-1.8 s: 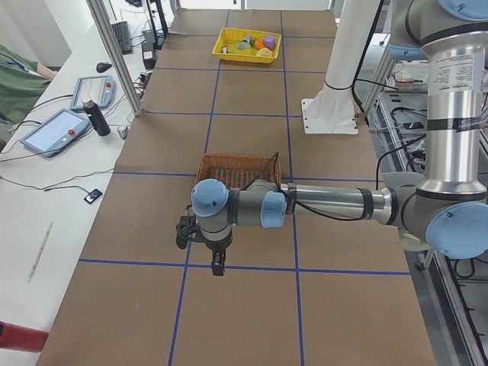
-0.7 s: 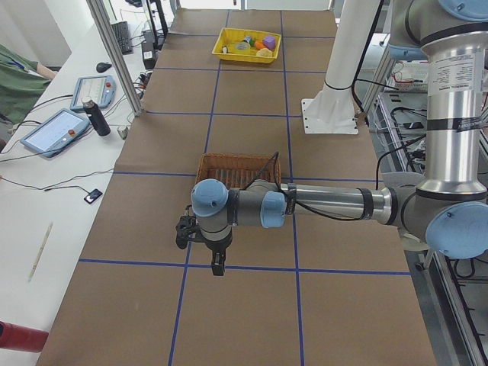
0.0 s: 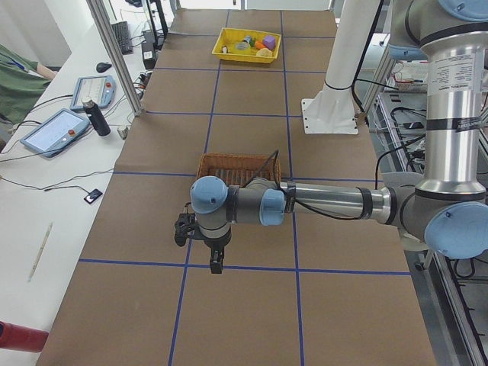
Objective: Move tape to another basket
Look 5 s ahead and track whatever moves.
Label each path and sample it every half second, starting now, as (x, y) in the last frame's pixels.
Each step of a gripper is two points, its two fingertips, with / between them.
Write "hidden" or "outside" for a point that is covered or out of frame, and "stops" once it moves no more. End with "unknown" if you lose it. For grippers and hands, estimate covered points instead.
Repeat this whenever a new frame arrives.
robot's left gripper: (219, 268)/(222, 241) (210, 262)/(214, 235) (206, 260)/(211, 233) (197, 253)/(203, 227) (198, 258)/(205, 231) stops
robot's right gripper: (236, 9)/(235, 3) (233, 12)/(231, 5) (230, 13)/(227, 7) (230, 22)/(225, 17) (234, 32)/(227, 27) (237, 41)/(229, 37) (240, 47)/(231, 44) (242, 50)/(233, 47) (240, 51)/(234, 48) (238, 50)/(236, 49) (232, 40)/(231, 39)

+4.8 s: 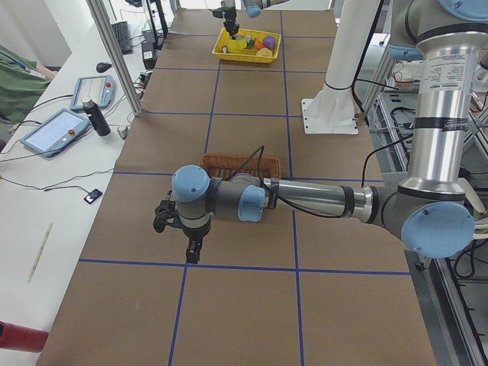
yellow tape roll: (236, 43) (228, 46) (220, 49) (217, 55) (222, 65) (229, 68) (236, 69) (243, 66) (250, 62) (257, 54) (259, 50)
robot's left gripper: (196, 259)/(202, 232) (184, 253)/(193, 227) (158, 246)/(167, 220) (149, 234)/(156, 208) (159, 212)/(162, 186) (177, 175)/(176, 151) (193, 130)/(186, 108) (211, 102)/(204, 81) (221, 84)/(212, 64) (234, 72)/(225, 51) (247, 64)/(239, 43)
robot's right gripper: (235, 43)/(233, 43) (225, 38)/(224, 37) (216, 44)/(216, 43) (215, 58)/(214, 57) (220, 68)/(220, 68) (230, 74)/(230, 75) (235, 73)/(235, 75) (238, 72)/(237, 74) (247, 68)/(246, 71) (253, 60)/(252, 63) (255, 56)/(254, 59)

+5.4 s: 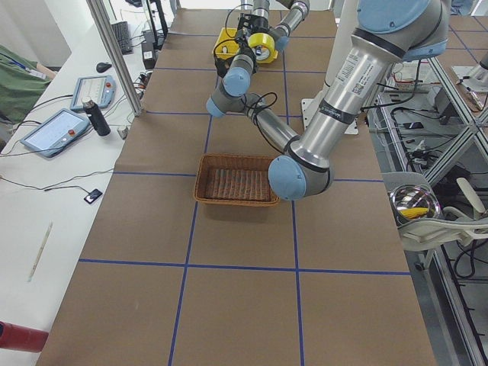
yellow tape roll: (261, 47) (262, 47) (262, 47) (262, 47) (262, 47) (262, 47) (262, 47) (263, 49) (263, 50) (263, 53) (259, 58)
robot's left gripper: (254, 56)/(245, 35) (258, 53)/(249, 33) (259, 50)/(250, 32) (260, 49)/(251, 31) (260, 48)/(252, 32) (260, 47)/(253, 33) (260, 47)/(253, 34) (260, 45)/(255, 37) (260, 43)/(257, 39) (259, 45)/(257, 40) (256, 51)/(253, 47)
robot's right gripper: (256, 54)/(255, 58) (256, 54)/(255, 57) (257, 54)/(255, 57) (257, 54)/(255, 57) (257, 53)/(256, 57) (257, 53)/(256, 57) (257, 52)/(255, 57) (257, 46)/(254, 59) (257, 45)/(254, 58) (252, 40)/(248, 54) (232, 32)/(228, 42)

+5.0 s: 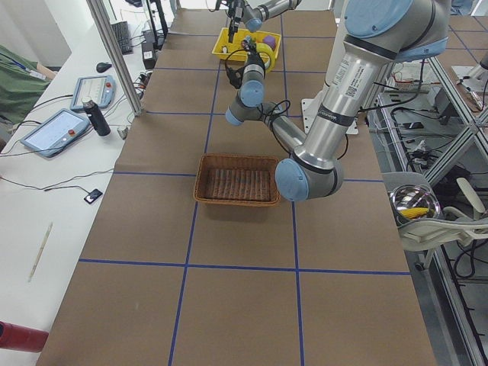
yellow tape roll: (261, 58) (239, 67) (218, 75) (214, 98) (216, 126) (218, 155) (225, 167) (228, 174) (230, 180) stops
robot's left gripper: (256, 50)/(254, 46) (240, 61)/(239, 56) (214, 66)/(213, 61) (201, 85)/(201, 80) (199, 122)/(199, 117) (216, 150)/(216, 145) (226, 163)/(226, 159) (229, 172)/(229, 169) (233, 177)/(232, 167) (223, 175)/(226, 159) (199, 210)/(206, 189)
robot's right gripper: (233, 33)/(229, 43) (214, 18)/(212, 24) (207, 8)/(206, 10) (207, 8)/(205, 4) (214, 8)/(211, 2) (224, 14)/(221, 7) (231, 19)/(228, 12) (234, 19)/(232, 12) (235, 18)/(233, 11) (233, 15)/(231, 8) (236, 11)/(234, 4)

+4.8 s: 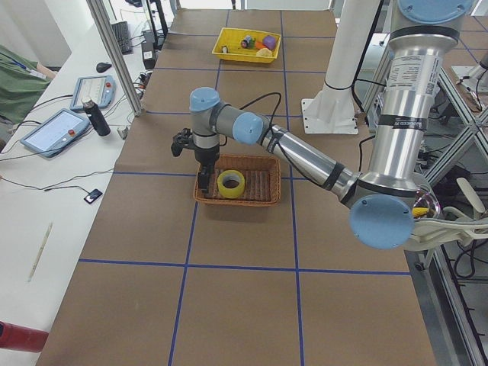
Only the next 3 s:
robot's left gripper: (206, 191)/(212, 173) (191, 241)/(200, 215) (200, 265)/(208, 237) (203, 270)/(209, 243) stops
robot's right gripper: (235, 12)/(233, 6) (238, 9)/(237, 3) (244, 8)/(243, 2) stops

